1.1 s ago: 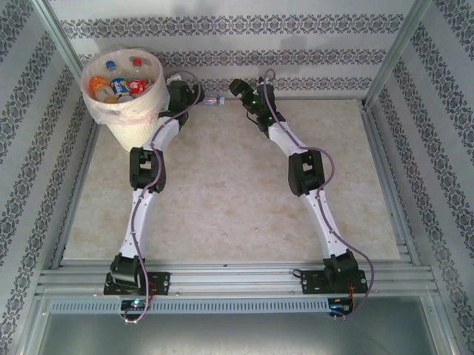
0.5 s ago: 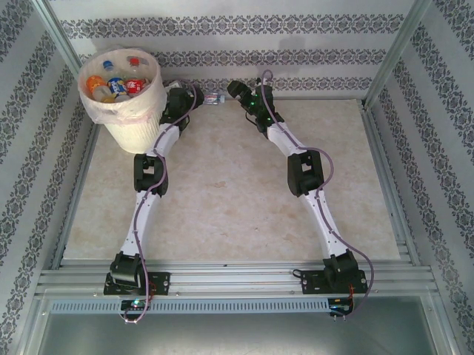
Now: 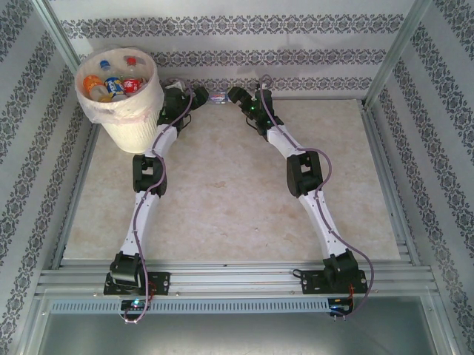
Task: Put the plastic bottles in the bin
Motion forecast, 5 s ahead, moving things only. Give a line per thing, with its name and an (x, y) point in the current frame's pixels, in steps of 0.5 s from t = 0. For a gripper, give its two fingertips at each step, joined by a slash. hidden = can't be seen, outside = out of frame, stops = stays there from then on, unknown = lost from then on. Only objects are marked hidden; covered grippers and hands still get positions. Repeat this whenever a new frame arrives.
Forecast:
clear plastic bottle: (215, 98) (233, 99) (253, 106) (252, 113) (242, 111) (245, 106) (250, 103) (254, 109) (248, 110) (243, 112) (226, 121)
robot's left gripper: (188, 99)/(203, 91) (209, 103)/(222, 97) (238, 116)/(251, 111) (223, 101)/(240, 96) (220, 104)/(237, 98) (218, 106)/(235, 102) (238, 116)/(251, 112) (238, 121)/(249, 114) (233, 111)/(243, 103) (229, 122)/(240, 113) (219, 135)/(231, 125)
robot's right gripper: (232, 91)/(243, 102) (241, 92)/(251, 105) (257, 93)/(267, 108) (257, 96)/(270, 111) (250, 110)/(263, 122) (249, 109)/(262, 123) (256, 106)/(268, 121) (255, 109)/(267, 121) (247, 118)/(260, 127) (243, 129)/(253, 133) (233, 146)/(243, 148)

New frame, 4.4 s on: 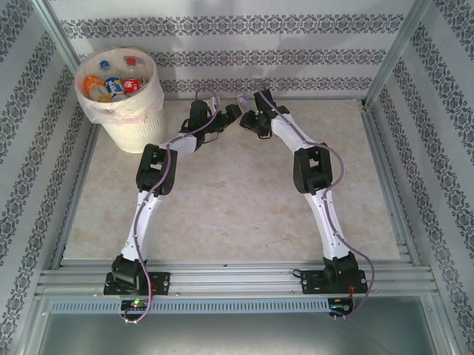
clear plastic bottle: (247, 110) (229, 119) (212, 128) (179, 113) (142, 93) (106, 73) (114, 75) (131, 72) hidden hidden (133, 75)
robot's left gripper: (231, 119)/(241, 111) (221, 133)/(233, 123) (216, 136)/(228, 125) (211, 119)/(215, 113) (135, 56)/(147, 51) (94, 62)/(104, 54) (105, 69)/(123, 55) (119, 64)/(136, 50) (138, 71)/(160, 62) (110, 123)/(136, 111) (110, 180)/(135, 168)
robot's right gripper: (244, 124)/(254, 129) (236, 146)/(246, 149) (223, 148)/(232, 150) (216, 141)/(229, 141) (236, 109)/(255, 106) (243, 113)/(264, 113) (244, 115)/(266, 117) (245, 115)/(266, 118) (262, 115)/(285, 119) (319, 133)/(345, 143) (323, 162)/(348, 169)

